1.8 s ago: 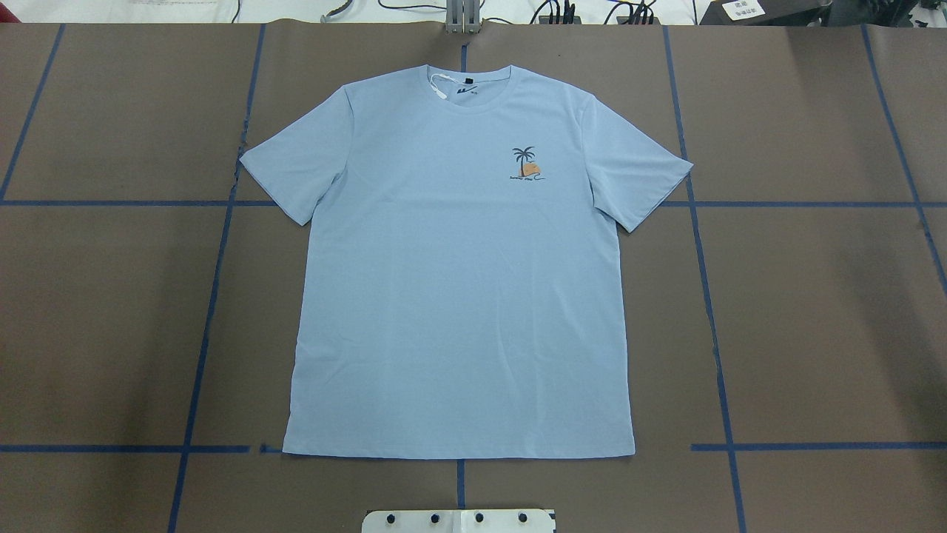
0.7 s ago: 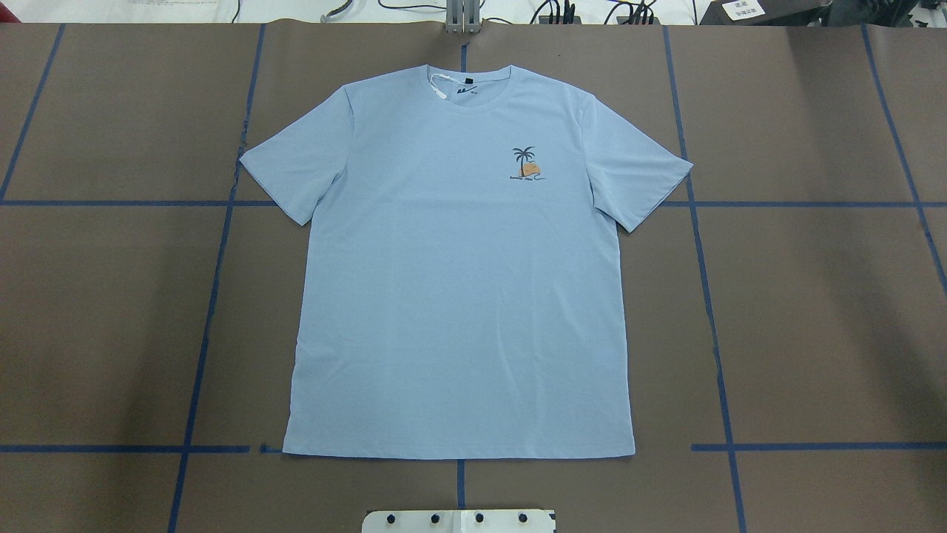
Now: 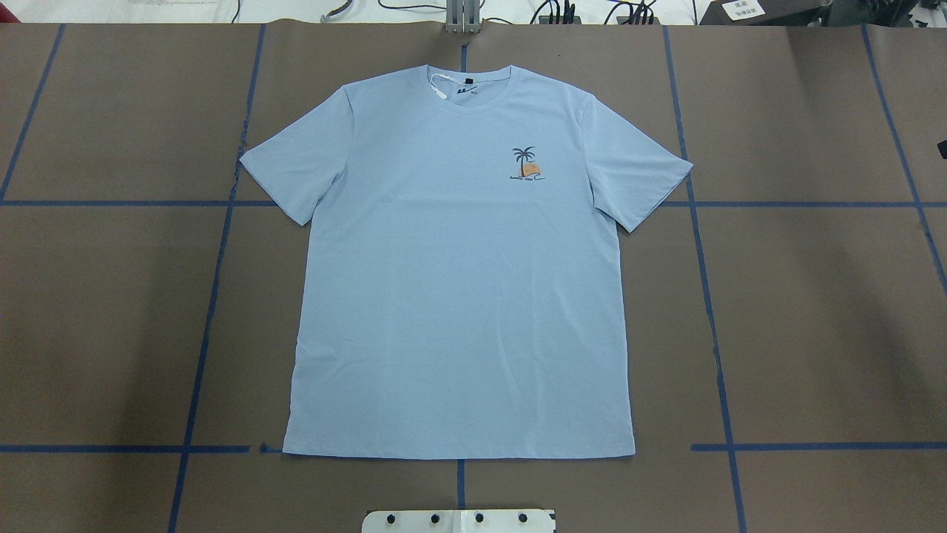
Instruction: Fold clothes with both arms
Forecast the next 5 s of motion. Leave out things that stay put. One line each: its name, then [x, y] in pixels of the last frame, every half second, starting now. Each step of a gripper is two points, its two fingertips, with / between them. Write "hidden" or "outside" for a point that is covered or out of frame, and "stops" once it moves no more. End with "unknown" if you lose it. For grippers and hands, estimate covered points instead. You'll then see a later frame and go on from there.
robot's right gripper: [941, 149]/outside [918, 136]/outside [770, 151]/[821, 150] [691, 152]/[730, 154] [675, 164]/[705, 164] [677, 167]/[695, 167] [683, 167]/[689, 167] [676, 156]/[676, 156] [634, 134]/[634, 134] [561, 142]/[561, 142] [549, 147]/[549, 147]

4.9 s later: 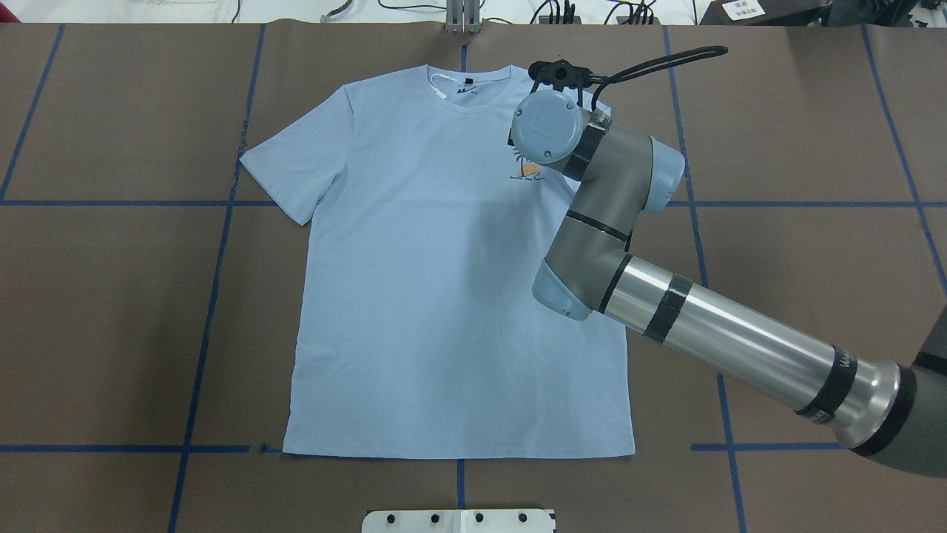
robot's left gripper: outside outside outside outside/[15, 105] [151, 119]/[185, 118] [220, 136]/[249, 133] [236, 142]/[263, 140] [243, 156]/[270, 154] [245, 159]/[269, 158] [262, 153]/[263, 153] [297, 147]/[298, 147]
robot's right gripper: [549, 147]/[549, 147] [540, 143]/[541, 143] [512, 113]/[556, 118] [606, 66]/[668, 63] [750, 49]/[811, 39] [800, 52]/[860, 40] [804, 56]/[864, 44] stops

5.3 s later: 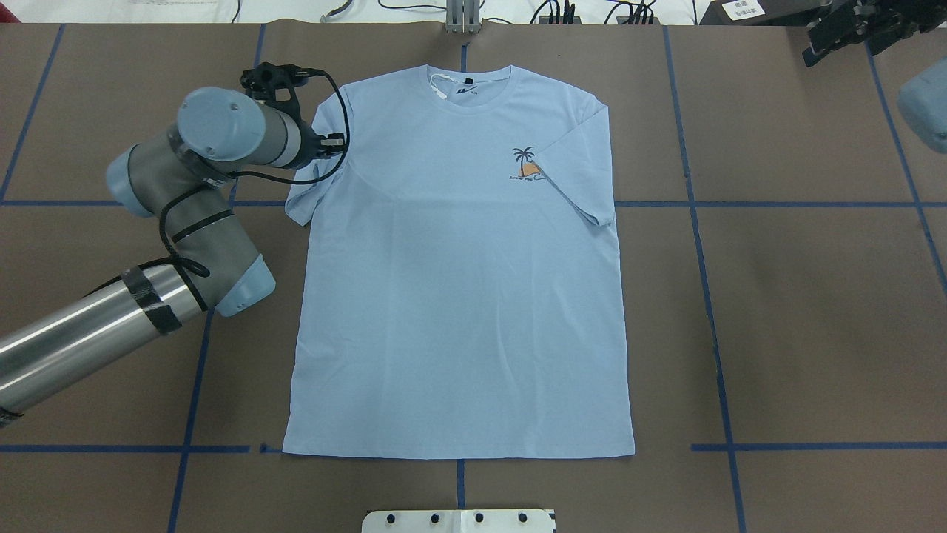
robot's left gripper: [345, 155]/[345, 155] [373, 156]/[373, 156] [376, 153]/[382, 153] [340, 169]/[383, 167] [321, 235]/[373, 235] [296, 331]/[350, 328] [280, 432]/[331, 422] [287, 451]/[319, 443] [285, 450]/[316, 444] stops
robot's right gripper: [806, 58]/[866, 47] [806, 59]/[866, 48] [805, 61]/[865, 50] [765, 116]/[821, 113] [698, 244]/[753, 253] [662, 366]/[718, 382] [657, 409]/[711, 426] stops

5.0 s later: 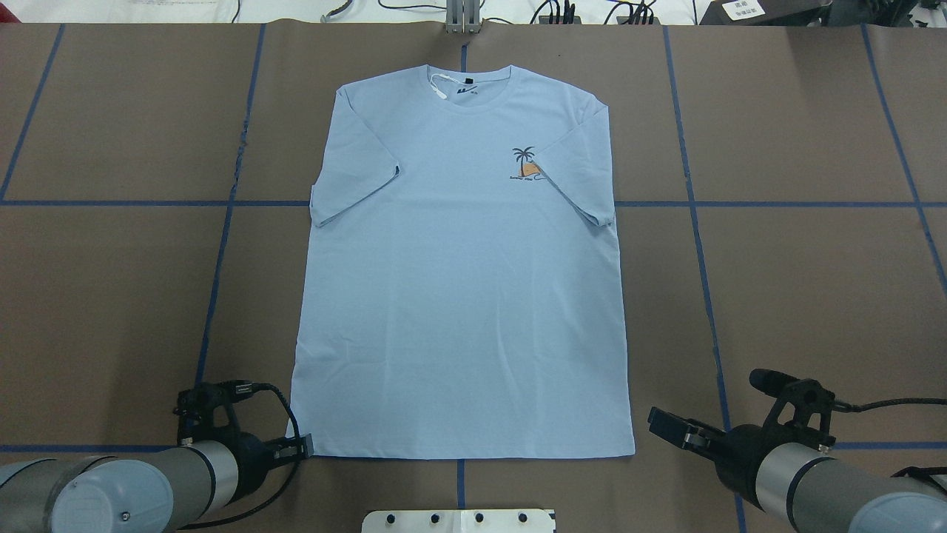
light blue T-shirt: [463, 266] [463, 266] [463, 266] [463, 266] [463, 266] [464, 266] [466, 266] [466, 266] [467, 266] [470, 280] [468, 334]
robot's left gripper: [282, 446]/[311, 440] [285, 447]/[309, 442] [291, 447]/[307, 444] [300, 444]/[303, 443] [302, 443]/[303, 443] [312, 444]/[313, 443] [318, 443]/[319, 443] [318, 443]/[319, 443] [320, 443]/[320, 443] [321, 448]/[321, 448] [260, 491]/[261, 491]
robot's right gripper: [654, 413]/[707, 431] [653, 414]/[707, 432] [652, 415]/[706, 432] [644, 414]/[697, 431] [626, 419]/[676, 439] [593, 432]/[637, 455] [607, 431]/[648, 453] [611, 430]/[646, 448] [624, 437]/[627, 438] [632, 436]/[633, 436] [684, 455]/[685, 456]

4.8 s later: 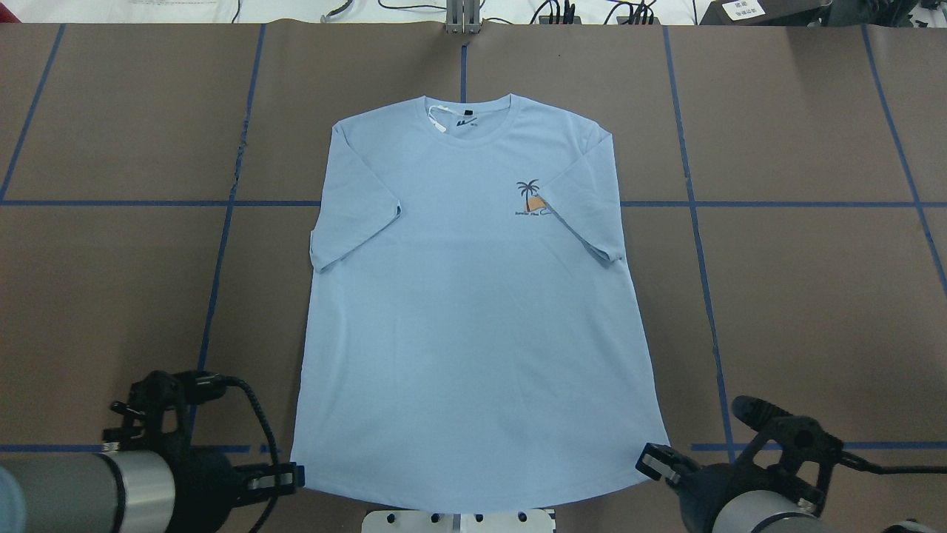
light blue T-shirt: [473, 308] [463, 343] [461, 278] [458, 261] [457, 252] stops
robot's left gripper: [301, 472]/[302, 472] [245, 453]/[246, 453] [244, 286]/[245, 286] [262, 195]/[262, 195] [292, 159]/[293, 159] [313, 150]/[314, 150] [312, 155]/[313, 155] [316, 158]/[317, 158] [289, 170]/[326, 174] [261, 257]/[312, 262] [279, 303]/[314, 304]
robot's right gripper: [663, 451]/[665, 452] [685, 426]/[686, 427] [674, 302]/[675, 303] [649, 213]/[651, 214] [614, 171]/[615, 172] [597, 171]/[598, 172] [599, 176]/[600, 176] [600, 175]/[601, 175] [585, 161]/[620, 170] [577, 157]/[629, 169] [576, 157]/[628, 170]

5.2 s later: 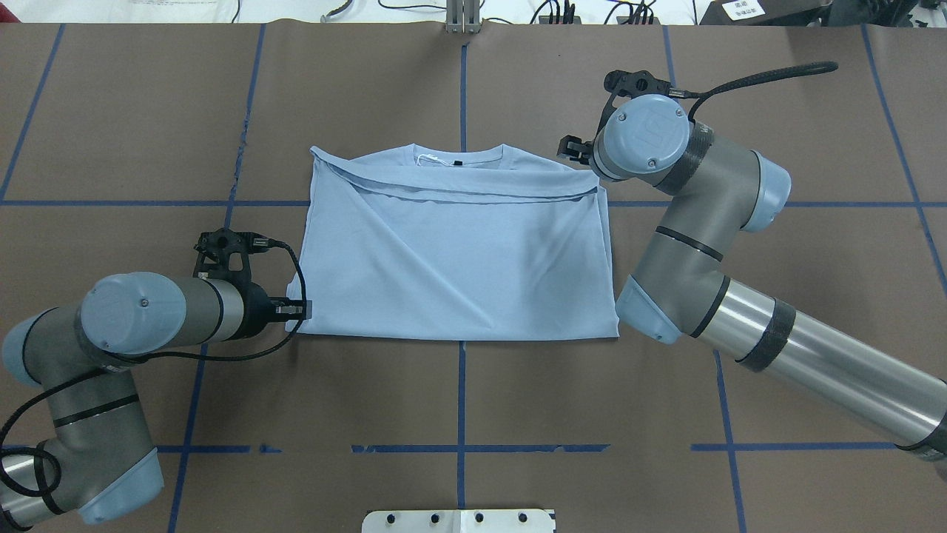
light blue T-shirt: [456, 247] [456, 247] [456, 247] [432, 234] [389, 210] [349, 188] stops
robot's left gripper: [282, 307]/[310, 308] [285, 315]/[308, 315] [295, 315]/[295, 315] [236, 230]/[237, 231] [225, 111]/[225, 111] [218, 77]/[233, 82] [208, 77]/[256, 93] [212, 79]/[262, 96] stops
robot's right gripper: [576, 157]/[628, 169] [576, 157]/[628, 169] [576, 158]/[628, 170] [577, 158]/[629, 170] [575, 157]/[627, 170] [558, 163]/[610, 176] [490, 165]/[540, 181] [454, 170]/[499, 184] [455, 186]/[489, 195] [454, 197]/[477, 203] [452, 202]/[472, 207]

